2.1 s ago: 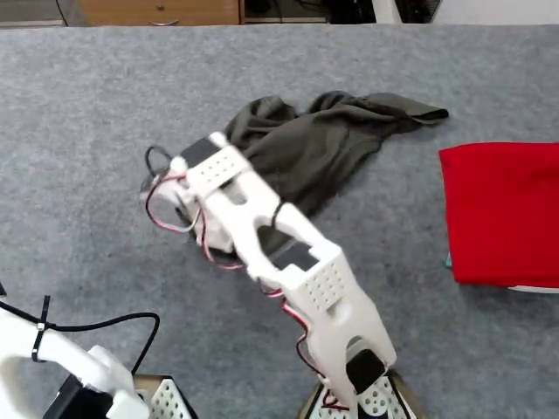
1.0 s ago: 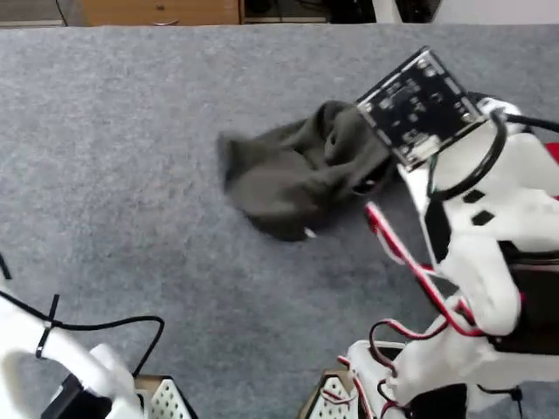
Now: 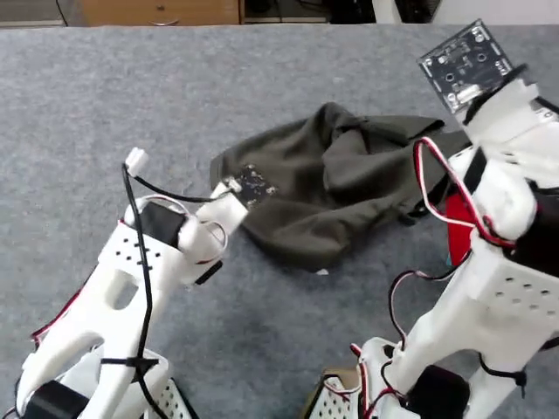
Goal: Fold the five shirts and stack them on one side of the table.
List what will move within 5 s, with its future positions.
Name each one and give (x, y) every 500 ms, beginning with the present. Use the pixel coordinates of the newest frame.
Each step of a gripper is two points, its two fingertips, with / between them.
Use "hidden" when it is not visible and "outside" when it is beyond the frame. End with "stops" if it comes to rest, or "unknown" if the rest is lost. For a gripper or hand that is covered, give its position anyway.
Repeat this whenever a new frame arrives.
dark olive printed T-shirt: (339, 182) (353, 180) (364, 182) (370, 186) (370, 186) (371, 185) (371, 184) (353, 189) (336, 193) (321, 196) (321, 196)
left gripper: (227, 249)/(213, 230) (247, 239)/(233, 220) (265, 246)/(249, 227) (278, 265)/(263, 245) (292, 278)/(277, 256) (311, 273)/(301, 259) (330, 268)/(325, 262) (283, 260)/(278, 253) (235, 251)/(230, 244) (200, 245)/(194, 238) (213, 250)/(204, 239)
right gripper: (473, 148)/(480, 141) (518, 151)/(525, 144) (545, 161)/(552, 154) (551, 178)/(557, 171) (546, 185)/(553, 178) (545, 186)/(552, 179) (544, 186)/(551, 179) (509, 184)/(516, 177) (474, 182)/(481, 175) (446, 180)/(453, 173) (451, 175)/(458, 168)

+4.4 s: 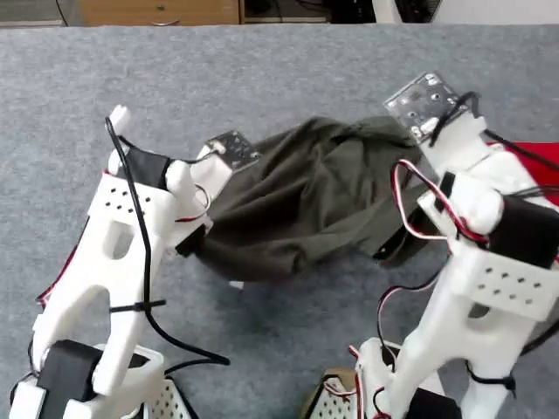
left gripper: (197, 244)/(192, 237) (210, 249)/(202, 238) (224, 254)/(212, 239) (235, 260)/(220, 242) (241, 271)/(223, 251) (243, 293)/(229, 278) (229, 258)/(222, 251) (225, 243)/(217, 232) (235, 258)/(224, 238) (245, 272)/(231, 244) (250, 263)/(232, 238)
right gripper: (445, 181)/(452, 174) (450, 176)/(457, 169) (454, 171)/(461, 164) (458, 166)/(465, 159) stops

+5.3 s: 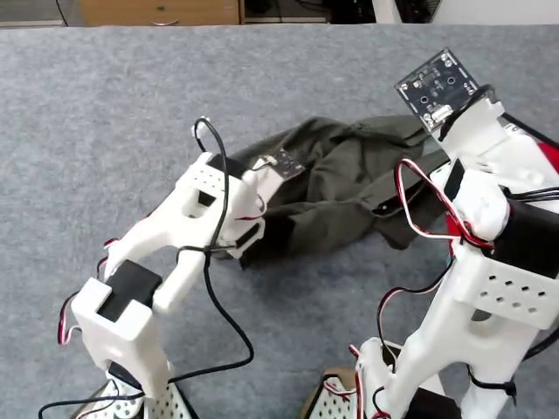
dark olive printed T-shirt: (328, 189) (325, 189) (325, 189) (325, 189) (322, 183) (333, 145) (329, 144) (307, 196) (296, 237) (295, 245) (295, 245)
left gripper: (244, 263)/(226, 237) (227, 247)/(217, 235) (226, 243)/(219, 236) (232, 230)/(225, 223) (214, 194)/(207, 188) (159, 125)/(152, 119) (110, 84)/(102, 78) (126, 128)/(118, 123) (147, 237)/(140, 231) (161, 269)/(154, 263) (164, 266)/(157, 260)
right gripper: (457, 163)/(464, 156) (457, 163)/(464, 156) (457, 163)/(464, 156) (457, 163)/(464, 156) (458, 163)/(465, 156) (512, 113)/(521, 107) (541, 76)/(551, 73) (508, 96)/(517, 90) (431, 167)/(438, 161) (413, 183)/(420, 177) (413, 183)/(420, 177)

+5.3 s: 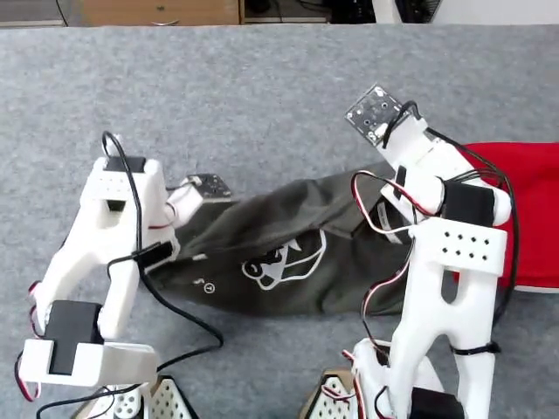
dark olive printed T-shirt: (295, 244) (303, 217) (311, 154) (300, 137) (286, 193) (273, 210) (266, 201) (262, 157) (260, 159) (260, 185) (256, 188)
left gripper: (165, 263)/(158, 257) (134, 179)/(127, 173) (79, 71)/(71, 66) (16, 34)/(9, 29) (32, 75)/(27, 68) (92, 99)/(84, 94) (129, 93)/(122, 88) (126, 56)/(119, 51) (125, 77)/(118, 72) (123, 132)/(116, 127) (119, 163)/(112, 158)
right gripper: (413, 183)/(420, 177) (465, 126)/(473, 121) (533, 74)/(543, 71) (548, 77)/(557, 74) outside (495, 75)/(504, 71) (406, 46)/(414, 42) (381, 23)/(389, 19) (367, 47)/(375, 43) (363, 100)/(370, 95) (368, 149)/(375, 144)

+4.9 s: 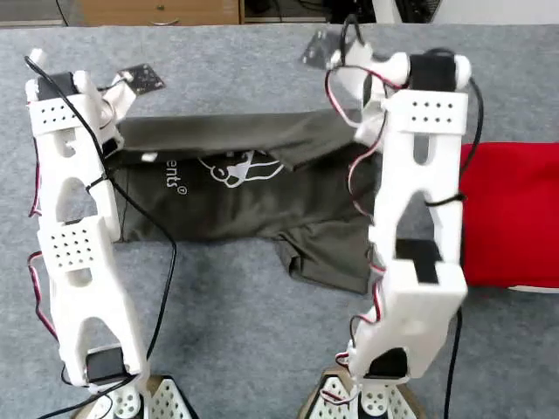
left gripper: (119, 157)/(112, 152) (121, 186)/(114, 181) (121, 206)/(114, 201) (120, 219)/(112, 214) (122, 236)/(105, 215) (110, 221)/(92, 196) (117, 194)/(99, 172) (198, 198)/(179, 178) (305, 255)/(286, 234) (338, 293)/(322, 271) (338, 292)/(325, 274)
right gripper: (368, 137)/(375, 132) (367, 198)/(374, 193) (366, 234)/(373, 229) (372, 252)/(379, 247) (372, 267)/(388, 257) (378, 255)/(398, 244) (398, 240)/(419, 229) (442, 237)/(461, 227) (466, 254)/(486, 247) (461, 272)/(480, 265) (460, 273)/(479, 266)

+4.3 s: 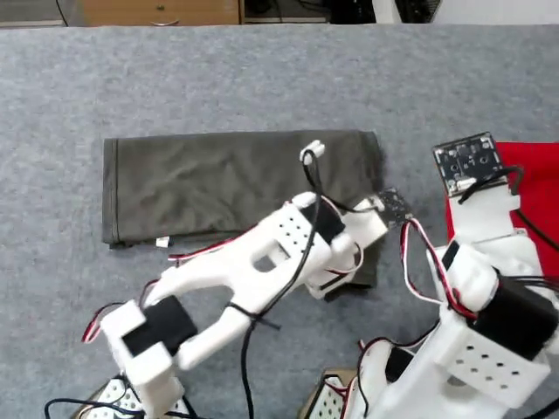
dark olive printed T-shirt: (252, 196) (252, 196) (252, 196) (252, 196) (251, 194) (245, 188) (243, 184) stops
left gripper: (338, 293)/(321, 270) (338, 292)/(323, 273) (339, 292)/(326, 276) (339, 291)/(329, 278) (346, 276)/(340, 270) (351, 230)/(345, 223) (332, 206)/(326, 200) (321, 204)/(308, 181) (332, 206)/(316, 184) (328, 237)/(316, 214) (301, 227)/(291, 204)

